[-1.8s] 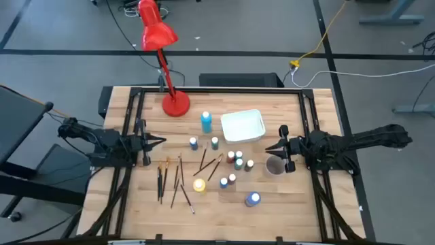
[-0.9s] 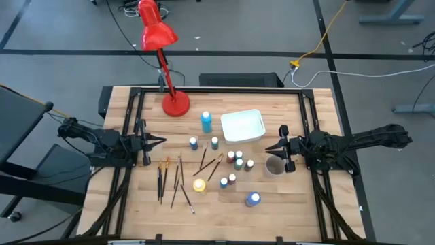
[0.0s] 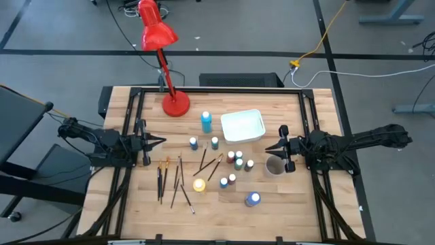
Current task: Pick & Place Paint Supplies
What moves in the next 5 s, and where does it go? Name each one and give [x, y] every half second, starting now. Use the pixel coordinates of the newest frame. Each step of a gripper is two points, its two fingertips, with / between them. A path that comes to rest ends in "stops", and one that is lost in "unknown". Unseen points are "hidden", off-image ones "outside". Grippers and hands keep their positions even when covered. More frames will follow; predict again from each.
robot's right gripper: [265, 152]/[265, 150] [265, 152]/[265, 150] [265, 152]/[265, 150] [265, 152]/[265, 150] [265, 152]/[265, 149] [265, 152]/[265, 150] [265, 152]/[265, 149] [265, 152]/[265, 149] [265, 152]/[265, 150] [268, 147]/[268, 145] [272, 146]/[271, 141]

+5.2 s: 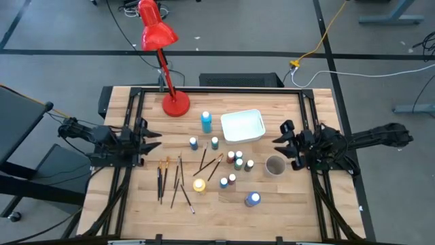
large blue paint bottle: [252, 199] [252, 199] [252, 199] [252, 199] [252, 199] [252, 199] [252, 199] [252, 199] [253, 199] [251, 186] [249, 164]
robot's left gripper: [162, 135]/[161, 143] [161, 132]/[161, 140] [171, 130]/[172, 138] [172, 131]/[173, 139] [172, 131]/[173, 139] [172, 131]/[173, 139] stops
robot's right gripper: [274, 148]/[273, 141] [251, 152]/[249, 144] [247, 176]/[242, 168] [257, 203]/[250, 196] [259, 208]/[252, 201] [258, 208]/[250, 202] [257, 208]/[250, 202] [256, 210]/[248, 203] [255, 207]/[249, 200] [253, 207]/[249, 202] [252, 180]/[249, 174]

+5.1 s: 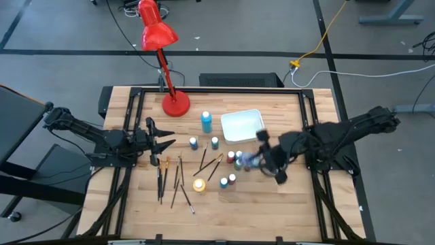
large blue paint bottle: [248, 160] [251, 129] [255, 116] stops
robot's left gripper: [175, 133]/[176, 140] [175, 133]/[176, 140] [174, 132]/[175, 139] [173, 131]/[175, 138] [173, 131]/[175, 138] [173, 131]/[175, 138] [173, 131]/[175, 138] [172, 130]/[174, 137] [176, 133]/[177, 141] [197, 131]/[199, 139] [208, 111]/[212, 118]
robot's right gripper: [251, 166]/[248, 160] [249, 124]/[249, 119] [251, 117]/[252, 112] [252, 111]/[254, 107] [256, 106]/[260, 102] [255, 103]/[260, 98] [246, 96]/[250, 89] [239, 118]/[240, 106] [236, 144]/[234, 132] [232, 157]/[229, 145] [233, 158]/[230, 146]

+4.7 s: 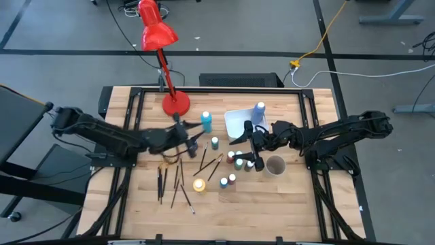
large turquoise paint bottle: [206, 122] [207, 122] [206, 121] [209, 120] [223, 115] [227, 113] [227, 116] stops
robot's left gripper: [204, 122]/[207, 129] [207, 108]/[212, 116] [207, 110]/[212, 115] [210, 105]/[213, 109] [223, 99]/[226, 104] [227, 99]/[230, 104] [228, 104]/[231, 108] [228, 104]/[231, 110] [229, 103]/[233, 110] [219, 106]/[222, 115] [202, 128]/[202, 137]
robot's right gripper: [232, 157]/[229, 145] [233, 158]/[230, 146] [233, 159]/[230, 147] [233, 159]/[230, 147] [243, 157]/[240, 145] stops

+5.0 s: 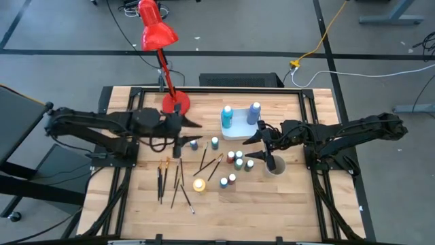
large yellow paint bottle: [200, 186] [200, 186] [200, 189] [205, 185] [221, 148] [235, 117] [241, 113] stops
robot's left gripper: [202, 128]/[202, 137] [203, 162]/[200, 171] [206, 187]/[202, 195] [209, 183]/[207, 190] [230, 136]/[230, 143] [241, 107]/[242, 113] [246, 103]/[248, 108] [241, 102]/[243, 107] [240, 101]/[243, 108] [235, 90]/[238, 99] [204, 91]/[207, 100]
robot's right gripper: [245, 156]/[243, 144] [245, 155]/[243, 144] [245, 155]/[243, 144] [245, 155]/[243, 144] [244, 155]/[242, 143] [244, 155]/[242, 143] [245, 155]/[243, 144] [245, 156]/[243, 144] [245, 156]/[243, 144] [243, 159]/[241, 148] [245, 165]/[242, 154]

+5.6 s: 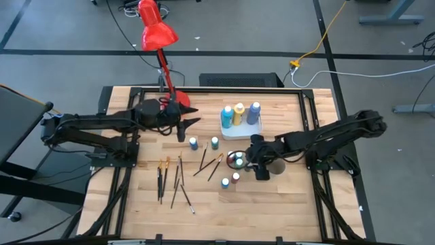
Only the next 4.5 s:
small black paint bottle: [249, 165] [249, 166] [249, 151] [249, 129] [254, 125] stops
robot's right gripper: [247, 167]/[246, 157] [247, 166]/[247, 160] [247, 156]/[246, 150] [245, 128]/[245, 122] [253, 125]/[254, 120] [254, 123]/[255, 118] [254, 124]/[256, 117] [249, 129]/[250, 121] [238, 157]/[237, 148] [237, 156]/[237, 147]

